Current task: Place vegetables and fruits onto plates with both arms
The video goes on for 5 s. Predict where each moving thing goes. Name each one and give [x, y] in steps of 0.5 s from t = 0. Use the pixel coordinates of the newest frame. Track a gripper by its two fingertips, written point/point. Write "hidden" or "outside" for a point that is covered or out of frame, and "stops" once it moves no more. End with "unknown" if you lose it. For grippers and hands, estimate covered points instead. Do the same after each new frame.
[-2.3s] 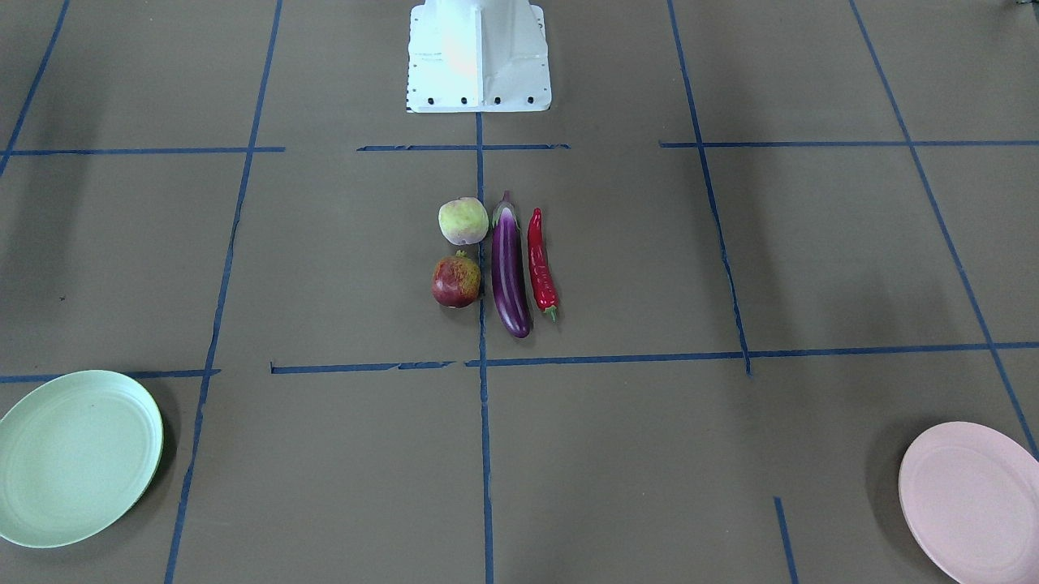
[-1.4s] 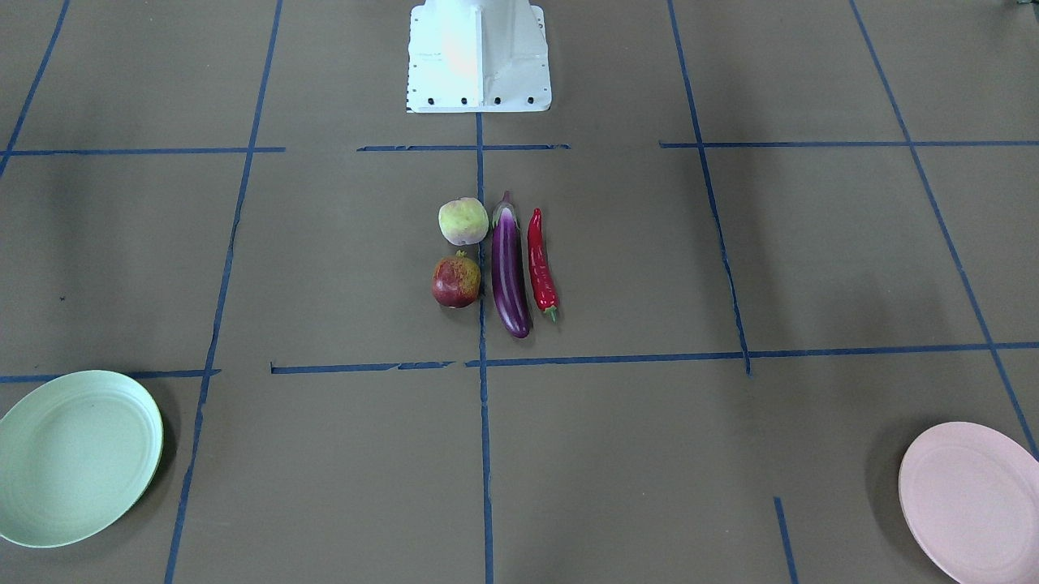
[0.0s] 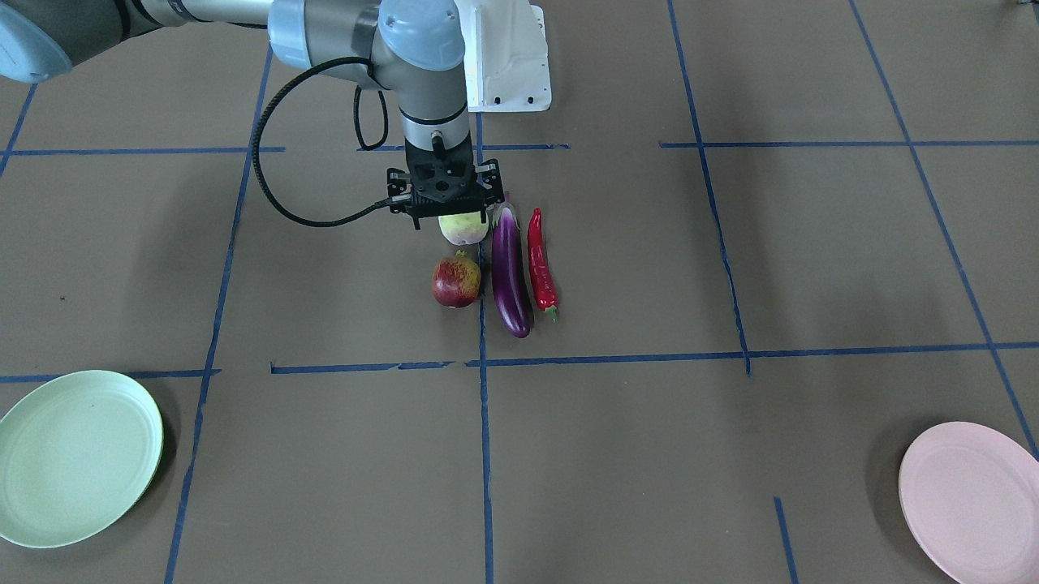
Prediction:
pale green peach: [463, 221] [463, 221] [464, 221] [453, 233] [408, 264] [211, 350] [109, 414] [63, 444] [58, 429] [55, 420] [55, 420]
robot's left gripper: outside outside outside outside outside outside outside outside outside outside outside/[993, 223]
robot's right gripper: [482, 222]/[422, 228] [491, 222]/[435, 227] [490, 223]/[435, 227] [493, 221]/[447, 224] [442, 263]/[387, 267] [252, 341]/[187, 357] [121, 425]/[55, 450] [89, 428]/[27, 448] [60, 419]/outside outside outside

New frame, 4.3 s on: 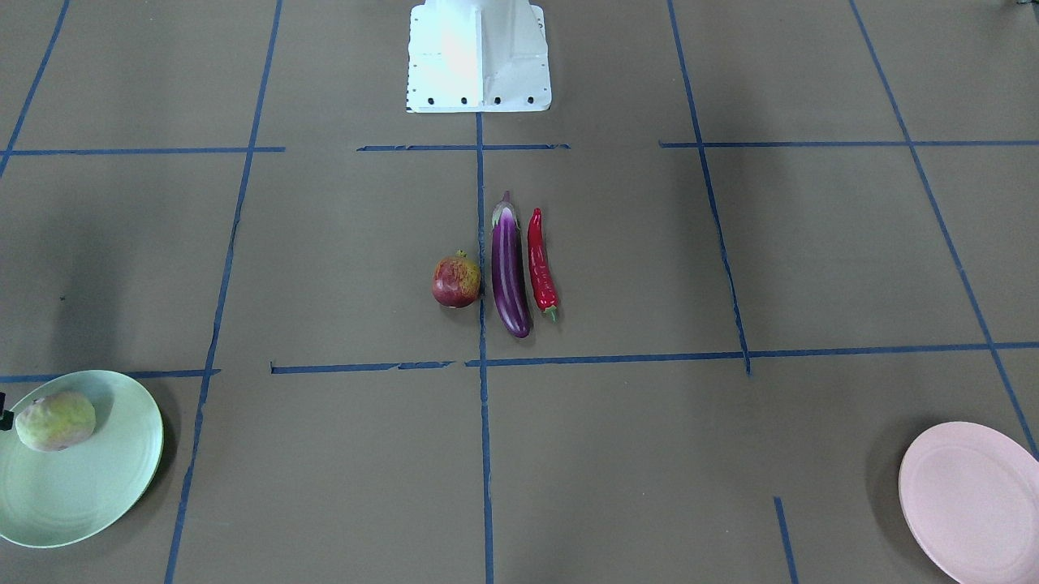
red chili pepper: [541, 266] [541, 266] [541, 266] [541, 266] [541, 266] [541, 266] [541, 266] [543, 267] [544, 268] [603, 308] [670, 354]
robot's left gripper: outside outside [939, 258]/[876, 238] [702, 244]/[643, 229] [564, 230]/[507, 225] [555, 240]/[505, 240] [552, 251]/[521, 252] [552, 256]/[527, 257] [550, 257]/[531, 257] [557, 266]/[544, 266] [669, 333]/[654, 335]
robot's right gripper: [8, 424]/outside outside outside outside stops

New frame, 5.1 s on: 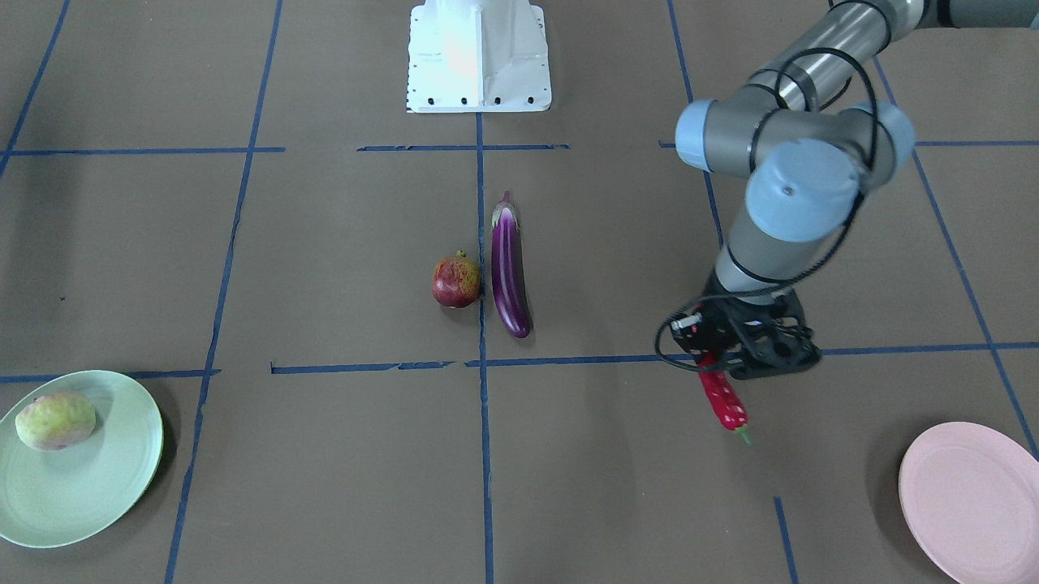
red pomegranate: [456, 281] [456, 281] [456, 281] [456, 281] [456, 281] [456, 281] [456, 281] [456, 281] [456, 281] [396, 315] [312, 363]
red chili pepper: [714, 381] [808, 416] [901, 451] [995, 485] [1015, 502] stops
robot's left gripper: [713, 355]/[697, 357] [937, 446]/[919, 447] [1029, 476]/[1009, 477] outside/[987, 475] [1020, 451]/[947, 443] [1001, 445]/[930, 435] [999, 443]/[929, 433] [998, 444]/[928, 434] [996, 441]/[926, 432] [996, 439]/[926, 429] [988, 430]/[919, 422]
robot's right gripper: outside outside outside outside [43, 243]/outside [300, 262]/[231, 275] [445, 285]/[380, 291] [482, 288]/[420, 292] [489, 288]/[431, 291] [484, 289]/[433, 291] [444, 333]/[394, 334]

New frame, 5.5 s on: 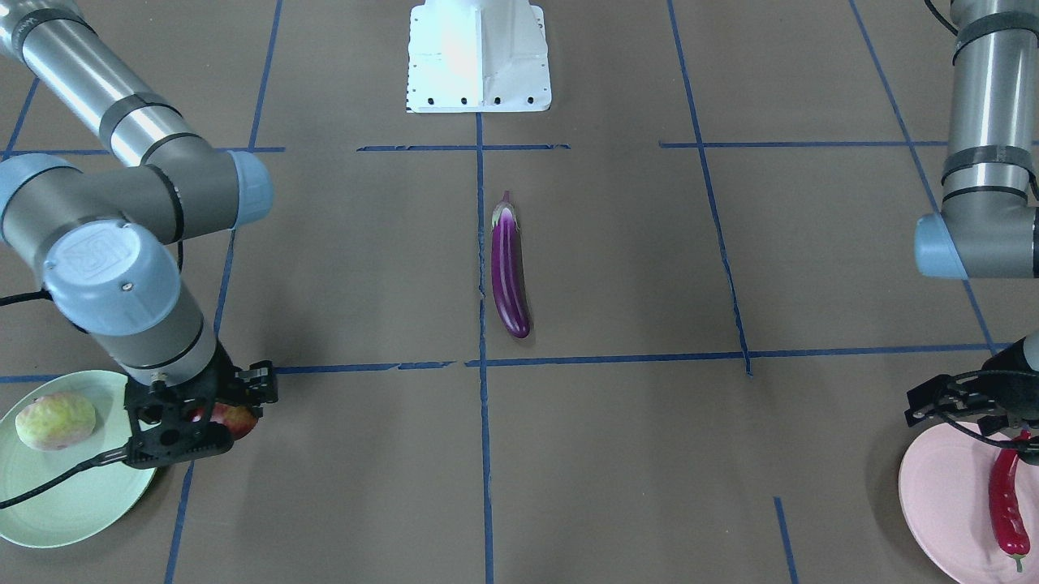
red pomegranate: [224, 414] [138, 449] [78, 476] [75, 480] [87, 479] stops
purple eggplant: [508, 268] [508, 268] [508, 268] [508, 268] [508, 268] [508, 268] [508, 268] [560, 290] [699, 349] [839, 408] [935, 455]
robot's left gripper: [980, 428]/[913, 420] [980, 428]/[912, 420] [976, 428]/[909, 420] [883, 411]/[819, 405] [732, 364]/[673, 356] [624, 328]/[566, 324] [540, 289]/[485, 288] [521, 275]/[480, 274] [549, 306]/[527, 307] [762, 396]/[738, 396] [974, 463]/[946, 458]
robot's right gripper: [262, 413]/[201, 423] [114, 462]/[50, 480] [95, 463]/[13, 485] outside outside outside outside stops

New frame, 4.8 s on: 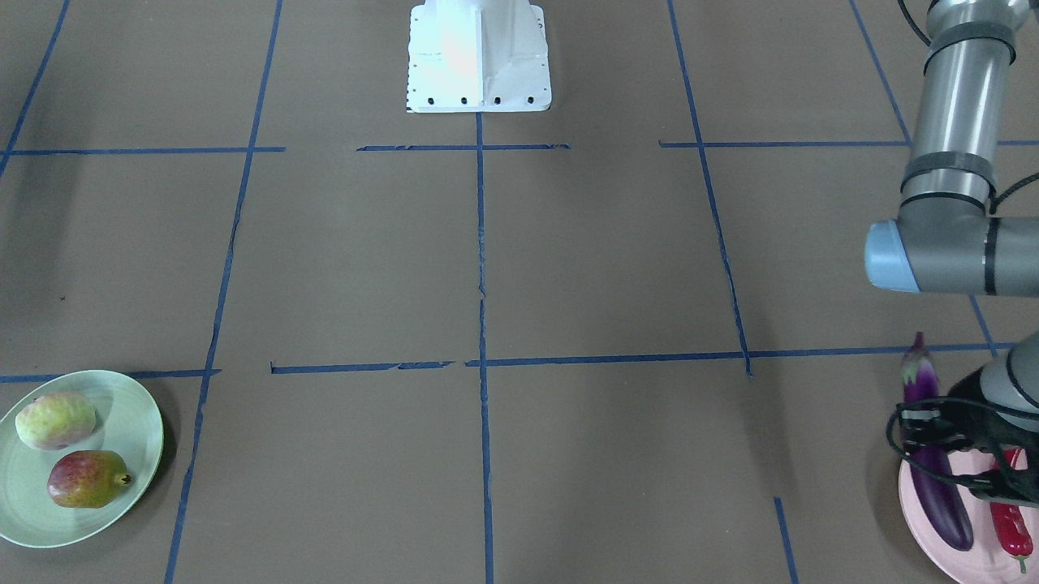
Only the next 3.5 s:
purple eggplant: [932, 448] [943, 470] [953, 492] [957, 492] [959, 492] [964, 492] [969, 493] [974, 493]
robot's left gripper: [925, 446]/[897, 442] [1006, 491]/[977, 485] [1029, 492]/[955, 476] outside/[1012, 424] outside outside outside outside

